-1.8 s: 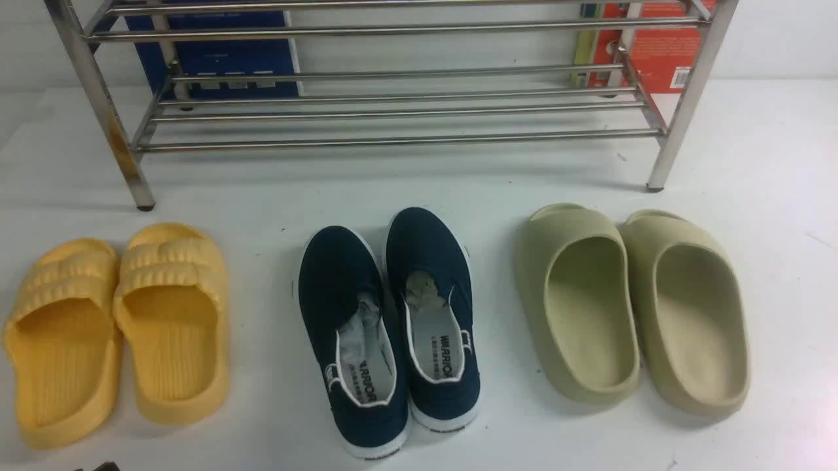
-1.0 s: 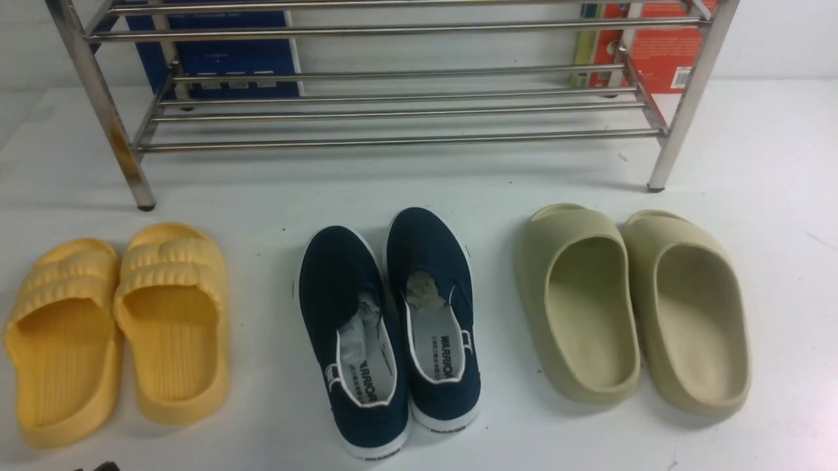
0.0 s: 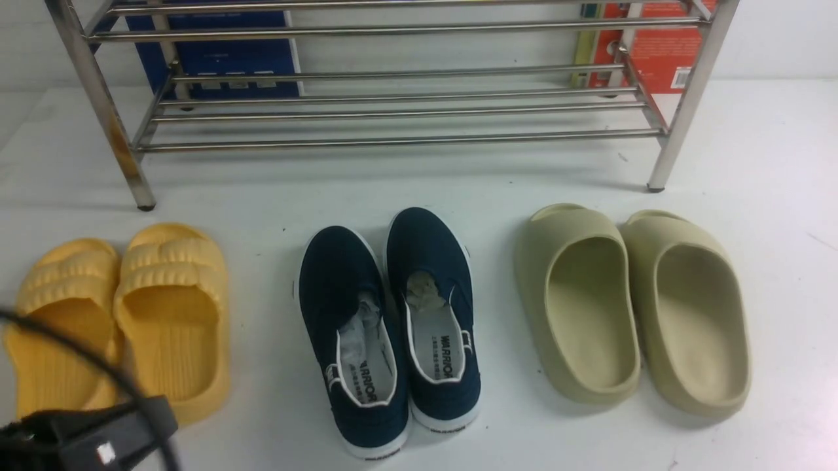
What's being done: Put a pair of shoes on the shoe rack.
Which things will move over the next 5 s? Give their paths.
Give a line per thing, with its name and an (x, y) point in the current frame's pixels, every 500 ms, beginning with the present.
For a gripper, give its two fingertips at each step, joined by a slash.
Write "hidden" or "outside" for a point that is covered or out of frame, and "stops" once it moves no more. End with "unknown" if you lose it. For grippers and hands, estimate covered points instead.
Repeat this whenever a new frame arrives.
navy canvas shoe: (352, 340) (352, 340) (353, 340) (352, 336) (332, 270) (311, 170) (316, 125) (331, 104) (333, 110) stops
robot's left gripper: (148, 417)/(158, 412) (274, 355)/(274, 355) (328, 364)/(361, 359) (325, 387)/(344, 385) (294, 281)/(298, 281) (268, 210)/(272, 210) (291, 153)/(294, 153) (304, 128)/(307, 128) (305, 115)/(312, 114) (294, 97)/(320, 92) (265, 121)/(285, 118)

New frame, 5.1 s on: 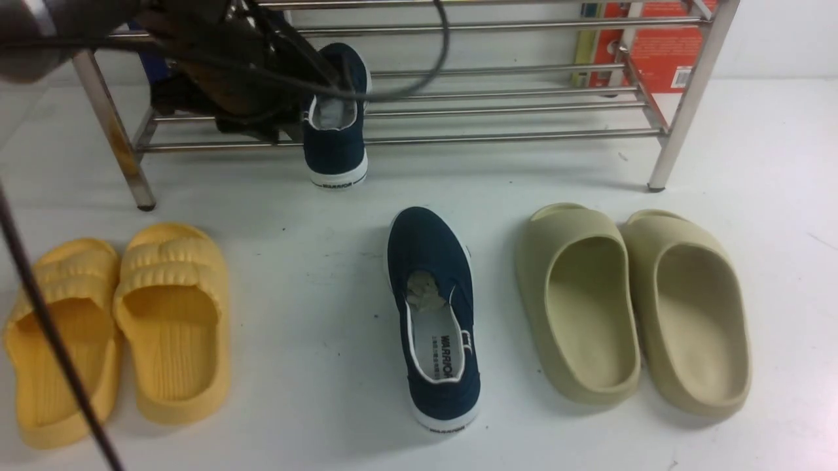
navy canvas shoe: (335, 114) (335, 114) (335, 112) (334, 110) (331, 107) (326, 99) stops
robot's left gripper: (281, 133)/(302, 130) (340, 224)/(340, 224) (337, 174)/(338, 174) (339, 210)/(339, 210) (361, 191)/(361, 191) (342, 149)/(342, 149) (334, 174)/(334, 174) (371, 217)/(371, 217) (355, 316)/(355, 316) (334, 332)/(334, 332) (361, 345)/(386, 346)

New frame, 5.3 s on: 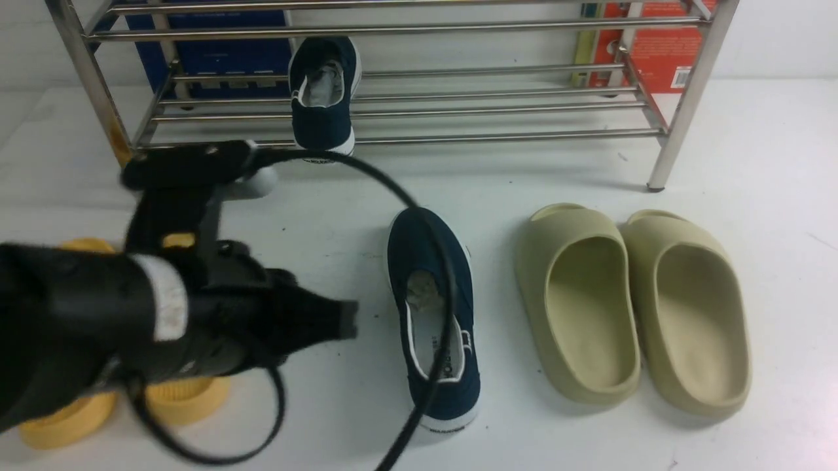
navy canvas shoe: (433, 318) (433, 318) (433, 318) (433, 312) (430, 281) (427, 250) (420, 192) (412, 127) (405, 106) (397, 106) (389, 109)
robot's left gripper: (318, 318)/(319, 318) (149, 430)/(149, 430) (132, 424)/(132, 424) stops
robot's right gripper: outside outside (805, 348)/(808, 348) (490, 332)/(525, 318) (446, 355)/(477, 344) (480, 302)/(485, 301) (470, 195)/(475, 195) (439, 150)/(443, 151) (432, 127)/(436, 128) (424, 117)/(428, 118) (404, 76)/(435, 85)

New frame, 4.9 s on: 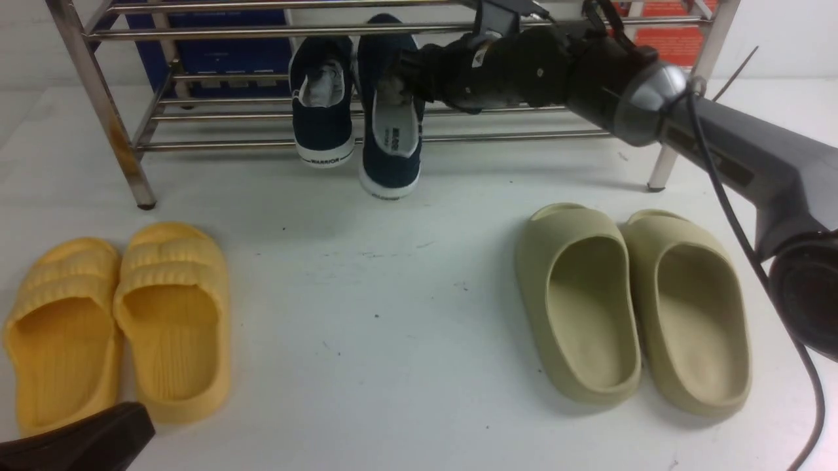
robot's right gripper: (407, 81)/(434, 89) (419, 71)/(451, 77) (431, 154)/(439, 152) (352, 237)/(353, 237) (369, 173)/(372, 172) (385, 149)/(390, 148) (390, 163)/(396, 161) (408, 165)/(415, 164) (398, 158)/(406, 156) (421, 170)/(430, 166) (511, 220)/(523, 214)

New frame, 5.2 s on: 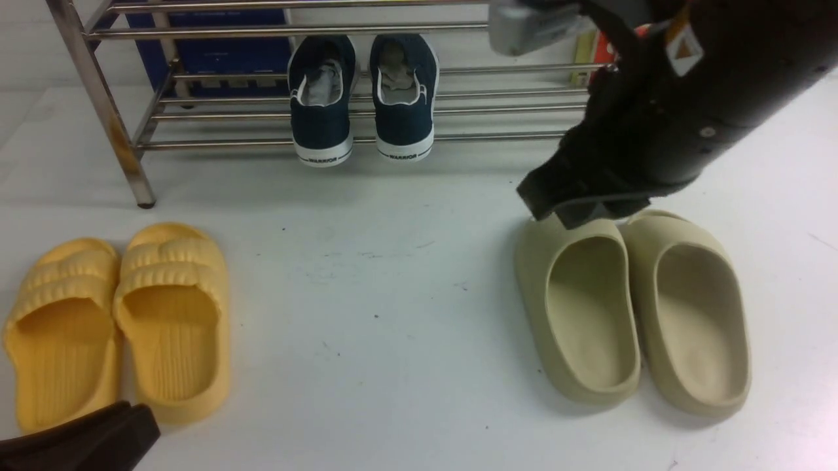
robot's left gripper: (123, 422)/(141, 427) (123, 422)/(142, 427) (122, 422)/(143, 428) (121, 422)/(144, 428) (120, 422)/(144, 428) (119, 422)/(145, 429) (108, 415)/(136, 423) (18, 450)/(43, 445) outside stops
robot's right gripper: (558, 214)/(570, 208) (604, 172)/(618, 164) (748, 175)/(748, 175) outside outside stops

